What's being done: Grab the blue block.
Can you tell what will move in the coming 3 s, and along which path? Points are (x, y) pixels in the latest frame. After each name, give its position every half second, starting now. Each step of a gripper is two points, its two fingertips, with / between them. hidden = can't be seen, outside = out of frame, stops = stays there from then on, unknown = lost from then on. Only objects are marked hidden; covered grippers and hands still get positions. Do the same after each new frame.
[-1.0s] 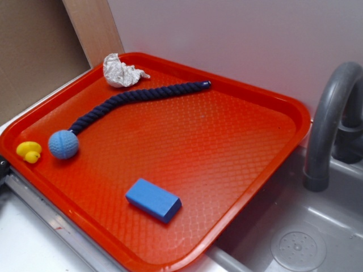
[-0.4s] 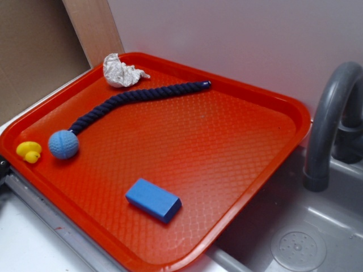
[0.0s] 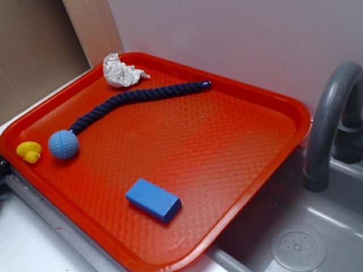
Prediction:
blue rectangular block: (154, 200) (154, 200) (154, 200) (154, 200) (154, 200) (160, 197) (156, 199)
robot's right gripper: outside (77, 30)/(47, 55) (109, 98)/(65, 125) (135, 143)/(100, 174) (153, 180)/(116, 210) (161, 193)/(133, 218) (149, 190)/(127, 216)

